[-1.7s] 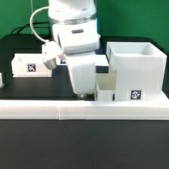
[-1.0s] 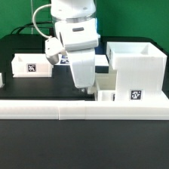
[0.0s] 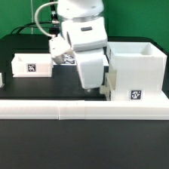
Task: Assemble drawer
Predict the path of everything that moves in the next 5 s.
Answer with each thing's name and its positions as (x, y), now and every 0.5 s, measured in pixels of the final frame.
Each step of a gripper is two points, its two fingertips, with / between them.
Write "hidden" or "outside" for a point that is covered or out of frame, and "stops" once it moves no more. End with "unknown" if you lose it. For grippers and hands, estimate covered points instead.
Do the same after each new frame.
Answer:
gripper: (90, 91)/(86, 76) (54, 86)/(49, 73) (47, 69)/(46, 61) (42, 70)/(47, 61) (30, 60)/(45, 56) (28, 59)/(49, 56) (33, 59)/(57, 57) (37, 62)/(60, 60) (41, 66)/(63, 65) (45, 67)/(59, 66) (51, 66)/(53, 66)

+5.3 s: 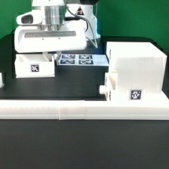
white drawer with knob: (35, 65) (43, 64) (52, 63) (59, 64) (65, 64) (76, 67) (82, 69) (87, 70) (92, 72) (94, 72) (92, 72)
gripper: (51, 66)/(53, 66) (57, 64)/(58, 64) (69, 61)/(71, 61) (71, 62)/(72, 62) (69, 61)/(70, 61) (70, 64)/(71, 63) (74, 68)/(74, 68) (81, 68)/(81, 68) (81, 69)/(82, 69) (84, 69)/(84, 69) (84, 69)/(84, 69)

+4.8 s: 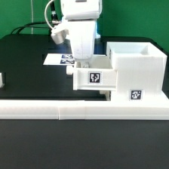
white drawer with knob: (94, 72) (89, 72) (89, 72) (91, 72) (94, 72) stops
gripper: (84, 69)/(84, 69) (80, 70)/(80, 69) (80, 70)/(80, 69) (82, 70)/(82, 69) (83, 70)/(83, 69) (83, 70)/(83, 69) (84, 70)/(84, 69) (84, 70)/(84, 69) (81, 71)/(81, 70) stops

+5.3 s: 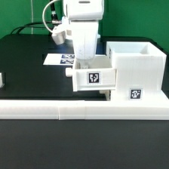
white drawer with knob: (93, 73) (93, 73) (93, 73) (96, 73) stops
gripper: (84, 70)/(83, 70) (83, 71)/(83, 70) (84, 70)/(84, 70) (85, 70)/(85, 69) (86, 71)/(86, 70) (88, 71)/(89, 71) (86, 65)/(86, 61) (67, 54)/(67, 44) (61, 56)/(61, 46) (61, 74)/(60, 61) (74, 74)/(73, 61)

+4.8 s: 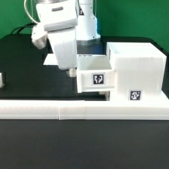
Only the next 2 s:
gripper: (70, 74)/(68, 62) (76, 74)/(76, 61) (76, 74)/(78, 60) (68, 74)/(67, 60) (70, 75)/(69, 61)

